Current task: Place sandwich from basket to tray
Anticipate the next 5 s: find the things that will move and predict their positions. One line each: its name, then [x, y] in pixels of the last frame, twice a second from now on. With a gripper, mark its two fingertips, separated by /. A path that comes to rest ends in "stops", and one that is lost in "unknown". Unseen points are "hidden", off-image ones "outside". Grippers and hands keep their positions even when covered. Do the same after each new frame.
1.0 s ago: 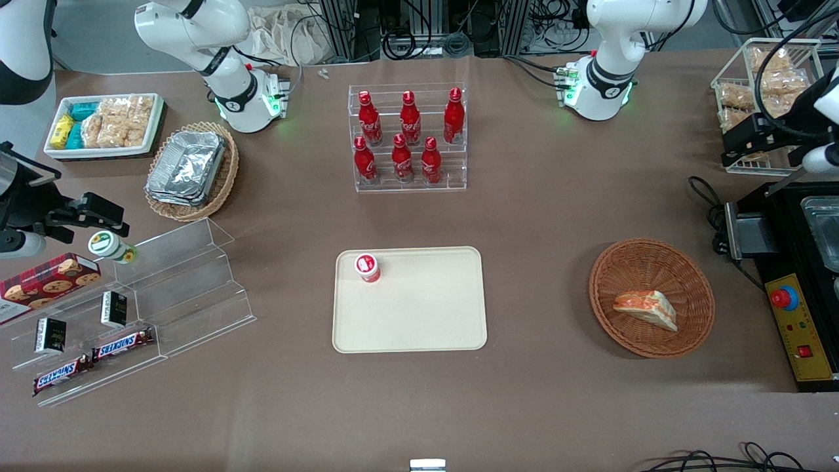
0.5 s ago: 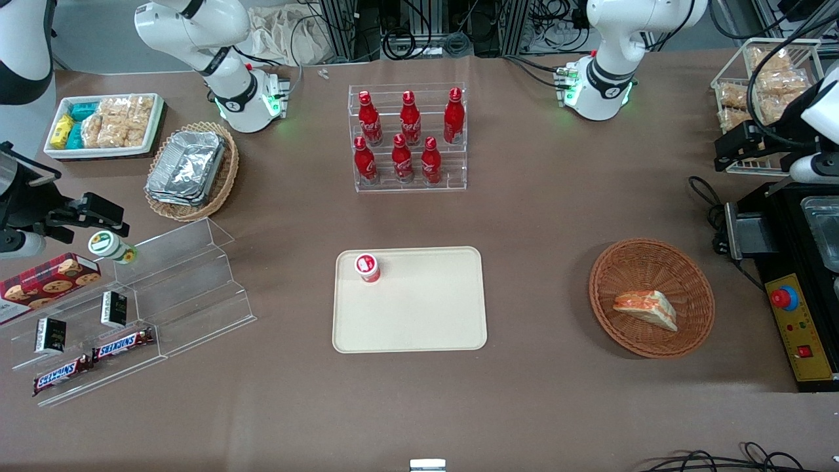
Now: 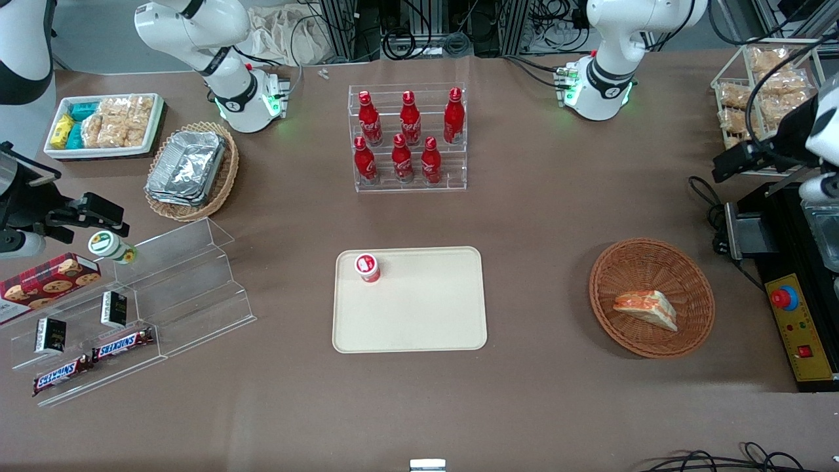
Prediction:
wrapped triangular sandwich: [648, 308] [648, 308] [648, 308] [648, 308] [648, 308] [648, 304] [624, 280] [568, 281] [503, 295] [473, 304] [472, 305]
gripper: [713, 182]/[768, 173] [689, 249]/[725, 219] [681, 294]/[703, 259] [661, 316]/[675, 281] [648, 321]/[661, 288] [649, 315]/[655, 302] [630, 280]/[637, 270] [540, 266]/[547, 260] [479, 283]/[488, 282] [464, 293]/[472, 293] [455, 298]/[484, 300]

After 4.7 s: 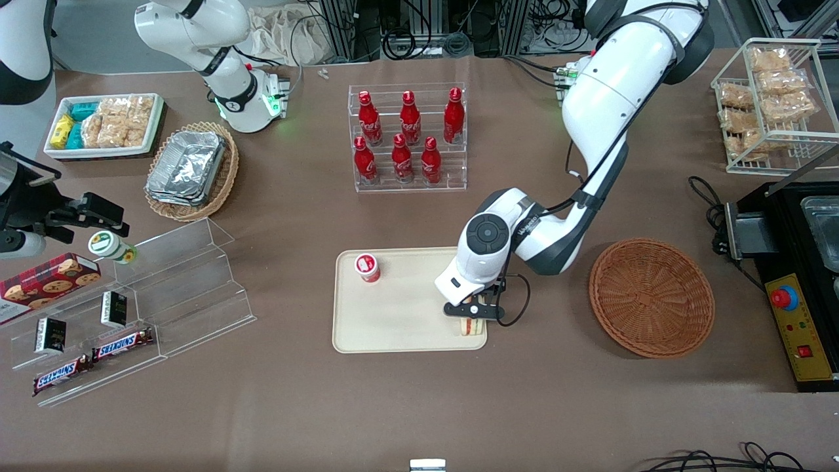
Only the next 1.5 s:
gripper: [461, 295]/[477, 296] [459, 301]/[498, 302] [557, 280]/[607, 277] [618, 246]/[671, 248]

